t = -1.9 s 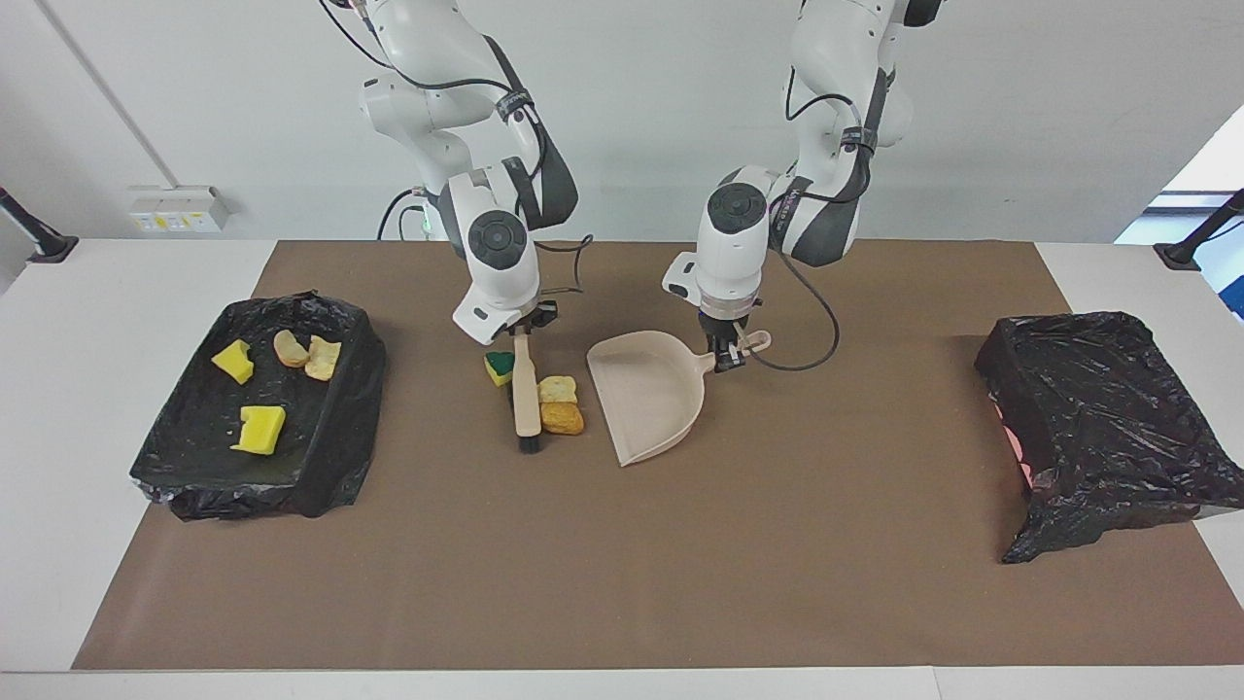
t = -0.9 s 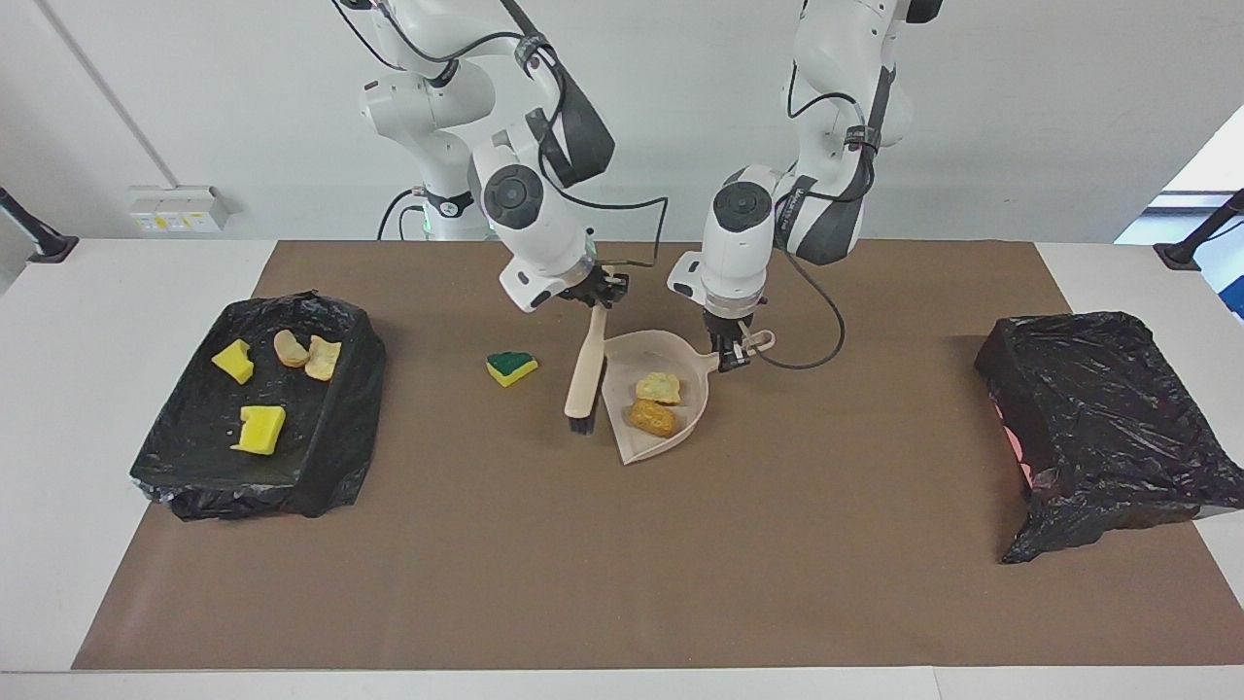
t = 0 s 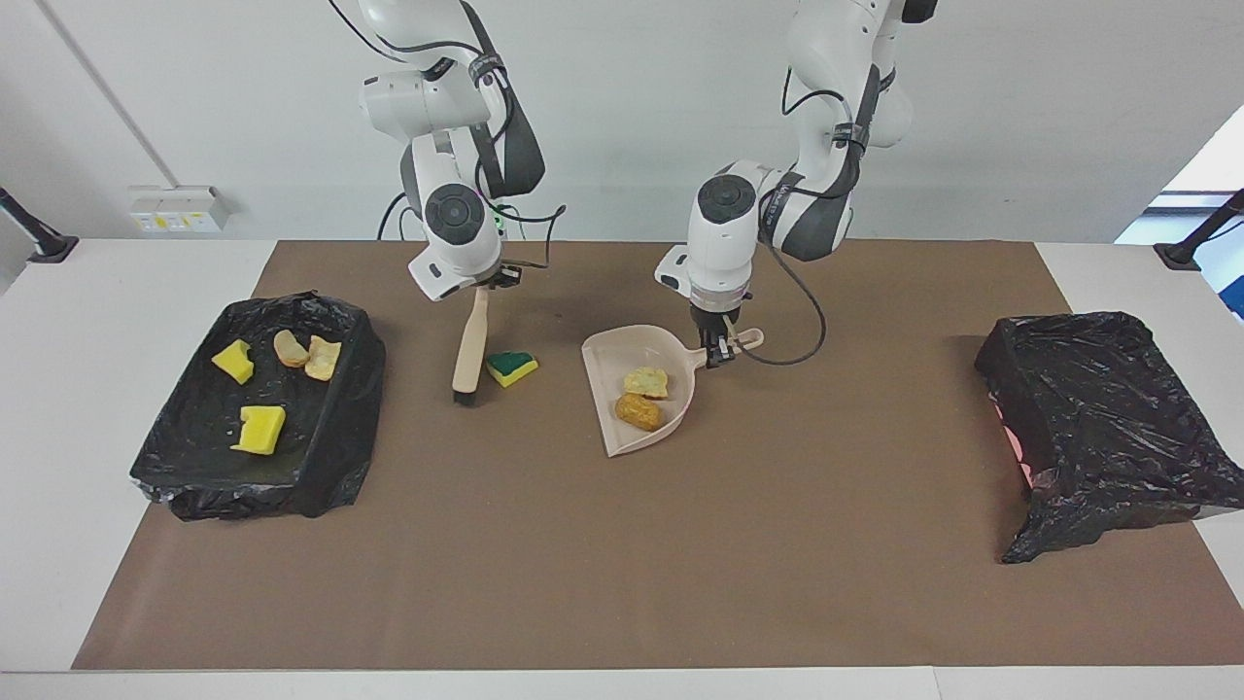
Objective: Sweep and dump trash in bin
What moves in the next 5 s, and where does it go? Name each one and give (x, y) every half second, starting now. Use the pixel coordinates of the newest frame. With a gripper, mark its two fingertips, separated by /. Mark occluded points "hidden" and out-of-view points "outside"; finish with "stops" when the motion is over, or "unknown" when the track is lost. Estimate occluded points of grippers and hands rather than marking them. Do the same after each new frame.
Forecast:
wooden hand brush: (472, 338) (509, 340) (562, 342) (600, 336) (582, 320) (603, 290) (613, 283) stops
beige dustpan: (651, 383) (651, 381) (653, 379) (660, 376) (691, 385) (719, 397) (817, 388) (940, 380) (1055, 374) (1144, 372) (1186, 370)
green and yellow sponge: (511, 367) (542, 370) (594, 381) (627, 397) (652, 406) (682, 418) (782, 409) (910, 400) (1031, 393) (1118, 393) (1133, 398)
pale yellow bread piece: (645, 381) (645, 377) (647, 375) (664, 376) (693, 388) (721, 397) (821, 385) (946, 374) (1062, 366) (1151, 362) (1168, 365)
orange-brown bread piece: (638, 410) (638, 406) (641, 405) (668, 403) (696, 416) (727, 428) (836, 419) (971, 409) (1095, 401) (1189, 399) (1205, 404)
robot's left gripper: (705, 353)/(711, 366) (707, 348)/(712, 362) (711, 348)/(716, 362) (723, 353)/(727, 367) (755, 366)/(759, 381) (808, 374)/(814, 388) (907, 352)/(916, 367) (1016, 334)/(1031, 350) (1131, 323)/(1149, 338) (1237, 317)/outside outside
robot's right gripper: (480, 283)/(494, 285) (546, 286)/(559, 287) (612, 294)/(624, 295) (590, 279)/(603, 279) (581, 260)/(595, 261) (602, 231)/(615, 232) (618, 232)/(631, 233) (618, 237)/(630, 238) (608, 238)/(637, 239) (574, 275)/(623, 278) (502, 310)/(556, 318)

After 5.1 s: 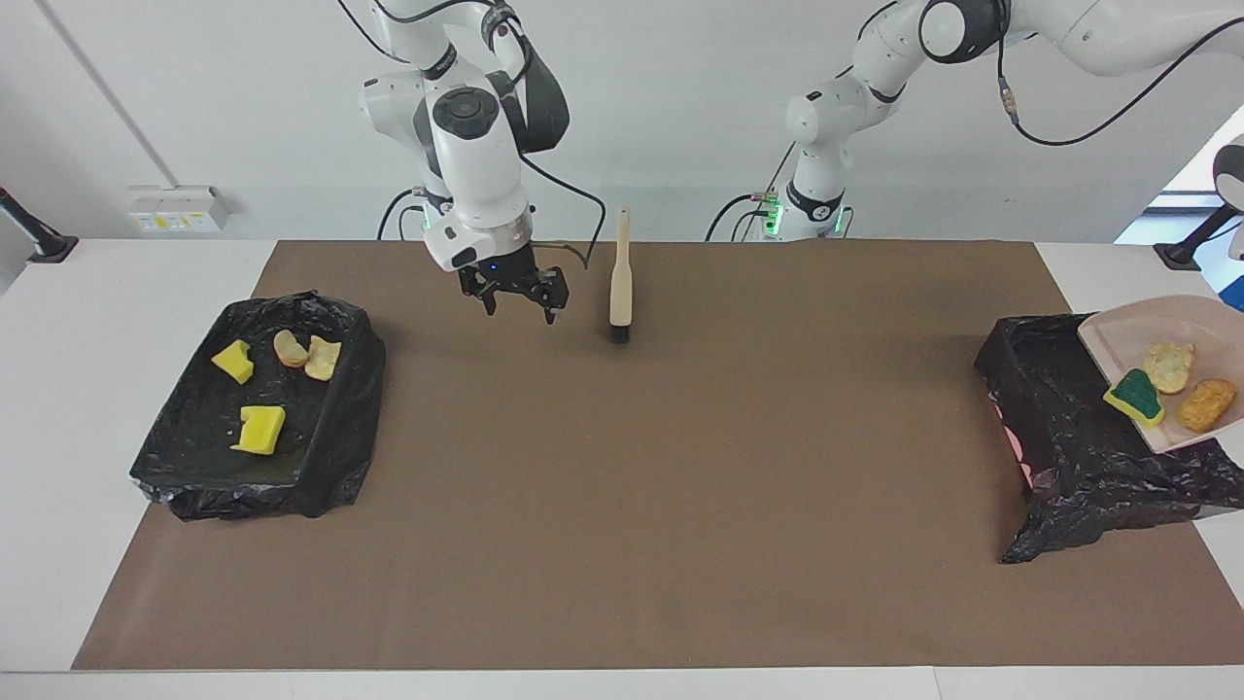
beige dustpan: (1190, 369) (1206, 361) (1224, 342) (1203, 334) (1116, 349) (937, 412) (786, 436) (699, 468) (656, 490) (644, 493) (632, 492)
green and yellow sponge: (1133, 399) (1101, 415) stops
pale yellow bread piece: (1168, 366) (1113, 384) (1096, 395) (1096, 395) hidden (1096, 395) stops
orange-brown bread piece: (1205, 404) (1150, 424) (1148, 434) stops
robot's left gripper: outside outside outside outside (1149, 323)/(1163, 340) (980, 359)/(997, 374) (829, 353)/(848, 365) (694, 385)/(713, 391) (654, 412)/(674, 415) (629, 424)/(648, 426) (622, 425)/(651, 426)
robot's right gripper: (496, 312)/(551, 320) (468, 296)/(526, 306) (388, 270)/(450, 280) (292, 238)/(357, 249) (255, 228)/(322, 236) (259, 227)/(326, 235) (267, 226)/(335, 233) (255, 222)/(323, 228) (264, 223)/(334, 227) (263, 215)/(333, 219) (266, 211)/(336, 215)

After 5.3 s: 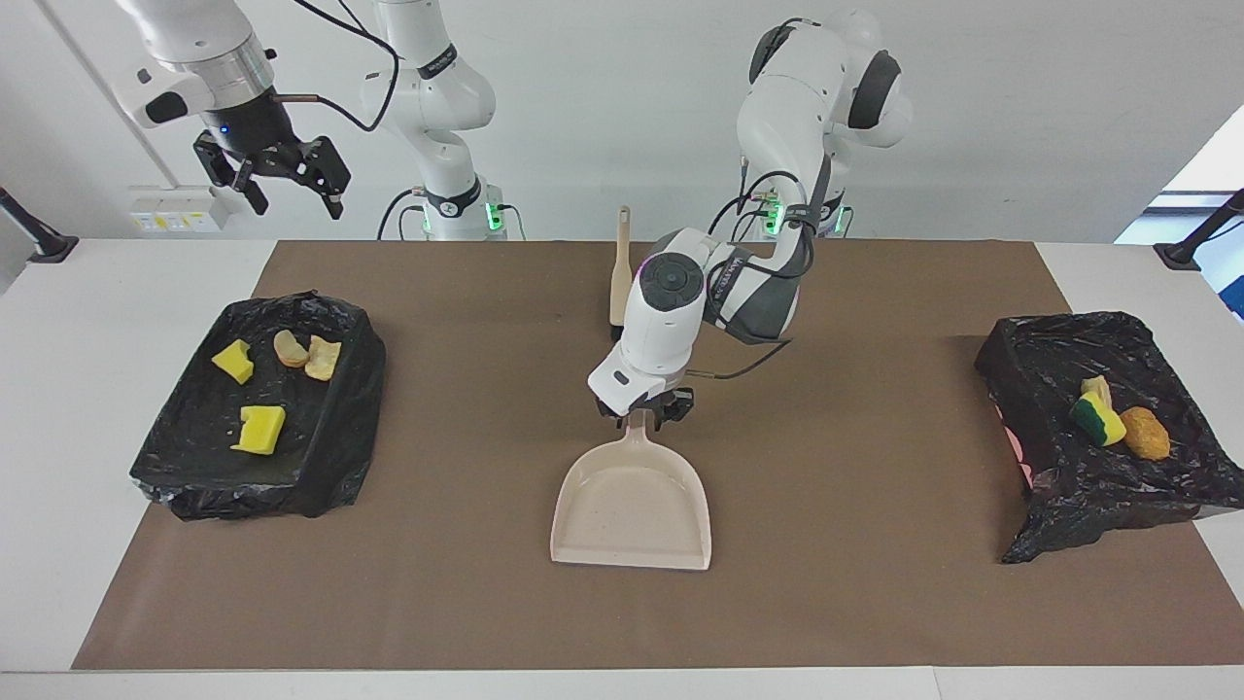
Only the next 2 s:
robot's left gripper: (623, 426)/(677, 428) (729, 391)/(790, 396) (855, 308)/(922, 318) (942, 232)/(1015, 242) (949, 229)/(1022, 239)

